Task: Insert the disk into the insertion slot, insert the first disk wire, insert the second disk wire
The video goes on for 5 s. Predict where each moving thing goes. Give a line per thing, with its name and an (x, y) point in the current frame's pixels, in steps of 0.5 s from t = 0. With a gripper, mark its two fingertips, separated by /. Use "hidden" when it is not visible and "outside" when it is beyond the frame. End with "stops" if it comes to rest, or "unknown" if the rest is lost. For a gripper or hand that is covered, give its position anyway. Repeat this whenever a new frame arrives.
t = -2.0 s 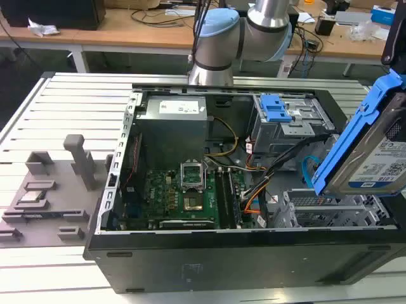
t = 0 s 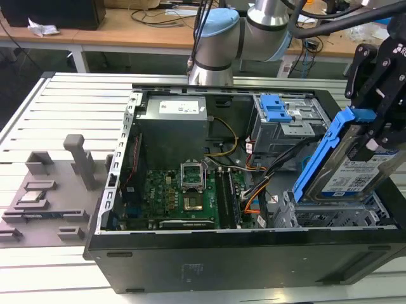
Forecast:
hard disk in blue caddy: (353, 160) (349, 160) (346, 164) (341, 170) (336, 175) (334, 178) (333, 178) (323, 198) (317, 210) stops
black two-finger gripper: (357, 159)/(353, 151) (352, 160)/(348, 152) (348, 165)/(344, 156) (344, 170)/(340, 161) (340, 175)/(337, 166) (337, 178)/(334, 169) (337, 179)/(334, 169) (338, 180)/(331, 161) (337, 178)/(329, 158) (333, 172)/(330, 163) (332, 170)/(330, 163)

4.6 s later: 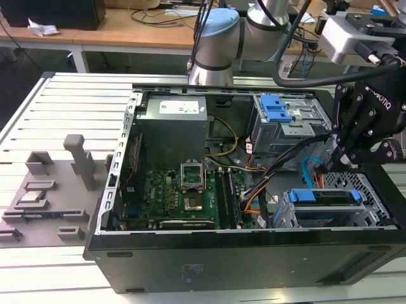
black two-finger gripper: (332, 170)/(330, 163) (332, 170)/(330, 163) (335, 170)/(332, 163) (346, 170)/(344, 163) (344, 166)/(341, 159) (340, 164)/(338, 158) (335, 165)/(333, 160) (333, 167)/(330, 161) (332, 168)/(330, 163) (331, 169)/(329, 164) (330, 170)/(328, 166)

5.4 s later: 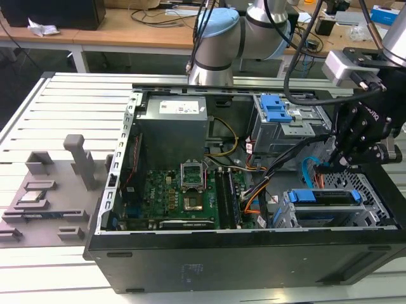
red-orange power cable with black connector: (321, 175) (325, 178) (329, 181) (331, 182) stops
black two-finger gripper: (329, 170)/(328, 167) (333, 179)/(332, 176) (337, 187)/(336, 184) (338, 192)/(337, 189) stops

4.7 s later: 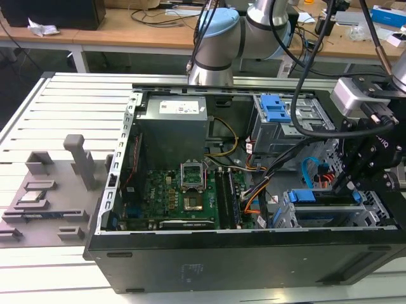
black two-finger gripper: (336, 194)/(335, 191) (337, 195)/(335, 189) (340, 191)/(338, 184) (346, 181)/(344, 174) (352, 171)/(349, 164) (353, 169)/(350, 162) (354, 170)/(350, 161) (355, 172)/(347, 157) (350, 170)/(343, 156) (334, 168)/(328, 155) (324, 171)/(319, 159)

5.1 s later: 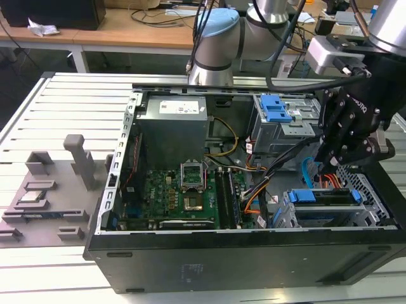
blue SATA data cable: (310, 168) (310, 167) (310, 168) (311, 170) (313, 175) stops
black two-finger gripper: (324, 172)/(318, 160) (322, 171)/(318, 164) (321, 170)/(319, 167) (323, 178)/(321, 174) (325, 189)/(323, 186) (326, 191)/(324, 187) (326, 192)/(324, 188) (327, 194)/(325, 188) (329, 195)/(325, 186) (338, 177)/(335, 170) (343, 167)/(340, 160)

